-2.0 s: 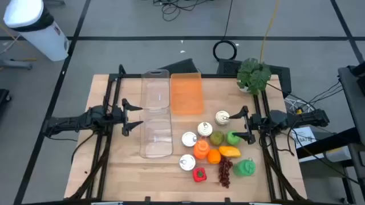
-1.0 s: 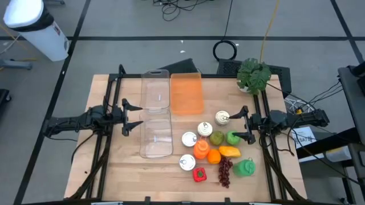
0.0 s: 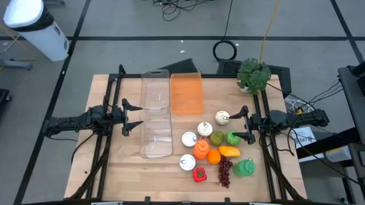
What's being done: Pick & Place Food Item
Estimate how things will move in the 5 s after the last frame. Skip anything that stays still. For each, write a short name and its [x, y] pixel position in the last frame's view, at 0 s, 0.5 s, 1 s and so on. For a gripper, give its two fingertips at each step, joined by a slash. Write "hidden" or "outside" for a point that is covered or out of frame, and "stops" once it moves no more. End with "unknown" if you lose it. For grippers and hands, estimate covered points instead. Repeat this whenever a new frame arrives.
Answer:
robot's right gripper: [230, 134]/[228, 120] [230, 134]/[228, 120] [230, 134]/[228, 120] [232, 131]/[229, 119] [234, 130]/[229, 118] [233, 133]/[228, 123] [225, 136]/[229, 123] [231, 138]/[237, 126] [231, 141]/[236, 129] [231, 141]/[235, 131] [229, 137]/[232, 126]

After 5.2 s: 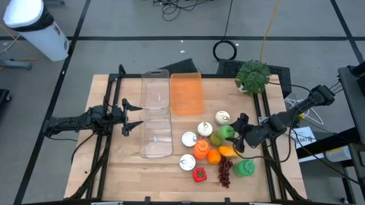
green apple: [227, 132] [222, 127] [217, 122] [212, 117] [209, 119] [209, 119] [208, 122] [208, 125] [208, 126] [208, 123] [208, 114]
robot's left gripper: [143, 109]/[144, 122] [142, 108]/[142, 120] [141, 104]/[140, 115] [165, 111]/[165, 125] [200, 119]/[199, 134] [203, 114]/[204, 129] [204, 114]/[205, 128] [206, 117]/[206, 132] [206, 121]/[206, 130] [204, 113]/[206, 129] [203, 114]/[203, 128]
robot's right gripper: [225, 138]/[227, 127] [221, 133]/[222, 120] [219, 130]/[221, 117] [211, 123]/[214, 110] [208, 126]/[210, 113] [208, 127]/[211, 114] [208, 130]/[210, 117] [207, 132]/[208, 119] [207, 133]/[208, 118] [207, 132]/[208, 118] [209, 119]/[213, 107]

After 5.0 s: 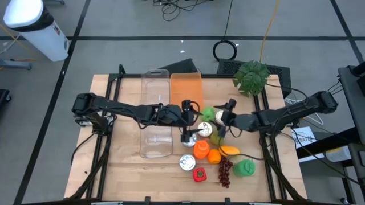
olive-green pear: [217, 138] [217, 138] [217, 138] [217, 138] [217, 138] [217, 138] [217, 138] [216, 138] [212, 135] [207, 128] [206, 128]
robot's left gripper: [203, 114]/[203, 128] [201, 109]/[202, 123] [200, 110]/[201, 123] [199, 110]/[200, 124] [200, 110]/[200, 123] [200, 110]/[200, 124] [199, 111]/[200, 123] [199, 110]/[200, 124] [199, 111]/[200, 123] [203, 117]/[203, 131] [209, 118]/[209, 131]
robot's right gripper: [209, 119]/[213, 107] [208, 124]/[208, 114] [207, 122]/[207, 115] [211, 126]/[212, 119] [219, 134]/[219, 128] [216, 135]/[216, 129] [215, 134]/[215, 128] [215, 134]/[215, 133] [213, 130]/[213, 130] [211, 126]/[211, 126] [209, 126]/[209, 126]

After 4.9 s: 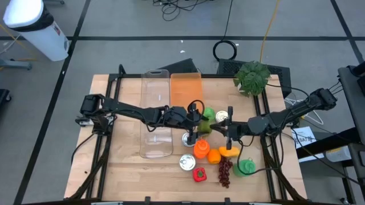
olive-green pear: [205, 128] [206, 129] [207, 128] [204, 121] [182, 93] [157, 78] [154, 79] [153, 80] [151, 81] [150, 82] [149, 82]
robot's left gripper: [209, 119]/[209, 131] [211, 121]/[210, 131] [211, 123]/[210, 129] [208, 114]/[209, 120] [177, 84]/[180, 89] [153, 74]/[157, 76] [151, 75]/[155, 77] [151, 77]/[155, 79] [148, 78]/[152, 79] [144, 77]/[155, 80] [146, 75]/[157, 78]
robot's right gripper: [209, 126]/[209, 126] [209, 126]/[209, 126] [208, 126]/[209, 126] [212, 127]/[213, 120] [217, 137]/[217, 125] stops

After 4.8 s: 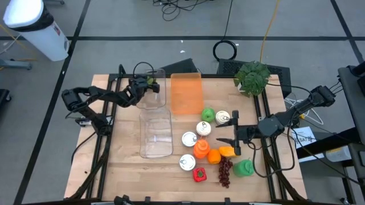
robot's left gripper: [145, 76]/[156, 79] [148, 72]/[159, 76] [148, 71]/[159, 76] [148, 71]/[159, 76] [148, 71]/[159, 76] [154, 74]/[164, 80] [175, 86]/[181, 98] [200, 102]/[202, 117] [207, 108]/[208, 122] [208, 110]/[208, 119] [208, 114]/[208, 117]
robot's right gripper: [216, 138]/[215, 127] [216, 126]/[219, 114] [212, 121]/[215, 108] [208, 122]/[209, 109] [207, 119]/[209, 107] [207, 119]/[209, 109] [206, 119]/[209, 108] [205, 118]/[209, 107] [205, 118]/[209, 107] [205, 119]/[208, 108] [205, 121]/[207, 110]

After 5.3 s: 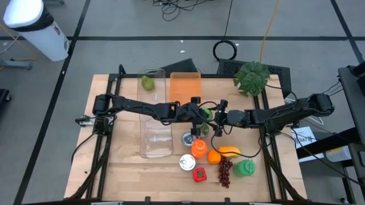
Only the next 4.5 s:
green apple: [205, 115] [205, 115] [205, 116] [208, 108] [218, 97] [220, 96] [220, 97] [220, 97] [218, 100] [213, 106]
robot's left gripper: [208, 114]/[208, 115] [208, 114]/[208, 115] [206, 109]/[206, 109] [202, 109]/[203, 112] [201, 99]/[204, 110] [200, 98]/[204, 110] [200, 98]/[204, 111] [201, 98]/[204, 111] [200, 98]/[204, 111] [205, 100]/[208, 112]
robot's right gripper: [205, 121]/[207, 110] [205, 121]/[207, 110] [204, 122]/[207, 109] [204, 122]/[207, 110] [207, 110]/[213, 99] [214, 98]/[222, 90] [214, 98]/[222, 90] [215, 98]/[222, 92] [213, 98]/[219, 92] [212, 109]/[214, 99]

